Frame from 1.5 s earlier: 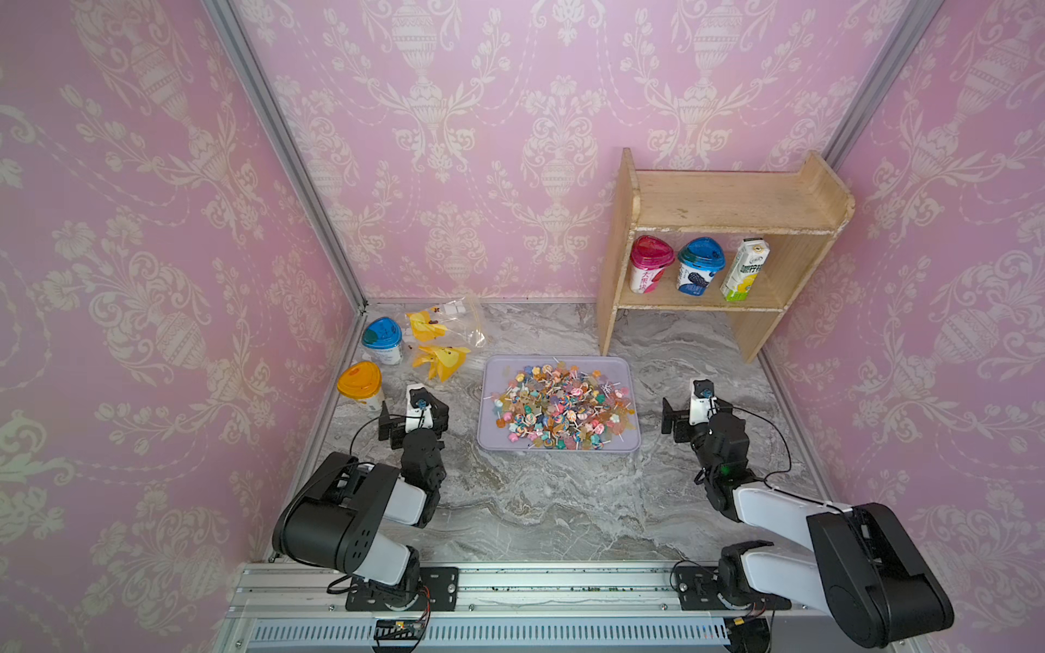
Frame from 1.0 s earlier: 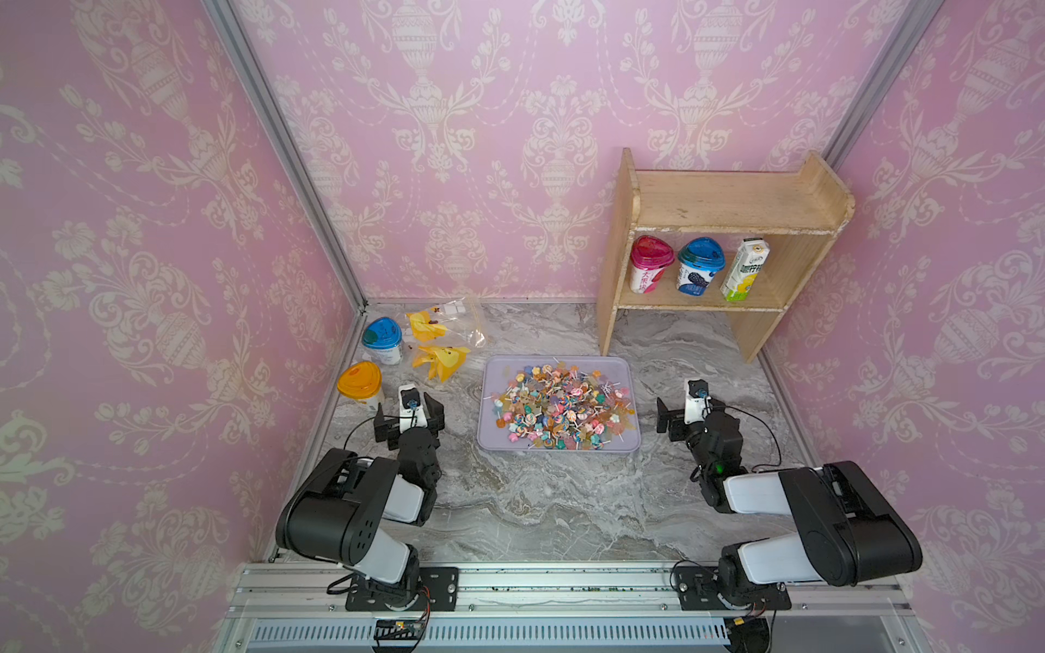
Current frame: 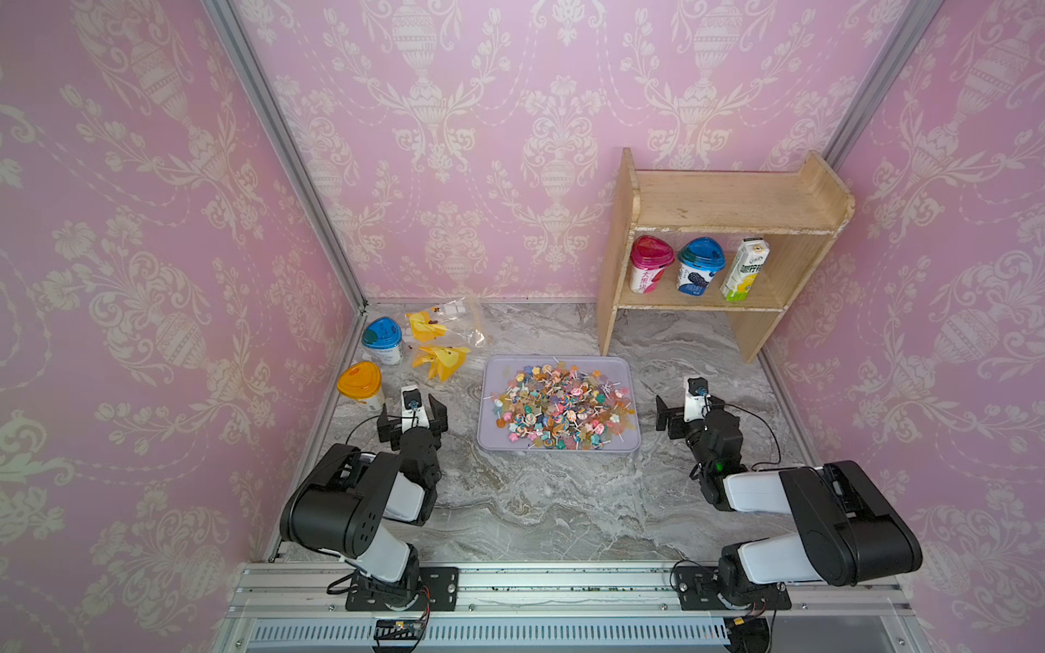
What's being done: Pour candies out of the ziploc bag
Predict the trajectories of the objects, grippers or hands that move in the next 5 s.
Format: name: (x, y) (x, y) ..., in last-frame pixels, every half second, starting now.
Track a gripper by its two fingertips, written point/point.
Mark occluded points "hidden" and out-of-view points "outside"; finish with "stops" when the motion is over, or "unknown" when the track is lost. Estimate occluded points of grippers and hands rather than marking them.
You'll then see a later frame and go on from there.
robot's left gripper: (386, 406)/(428, 397) (386, 405)/(428, 397) (389, 405)/(431, 397) (391, 402)/(433, 395) (397, 399)/(438, 395) (402, 390)/(442, 389) stops

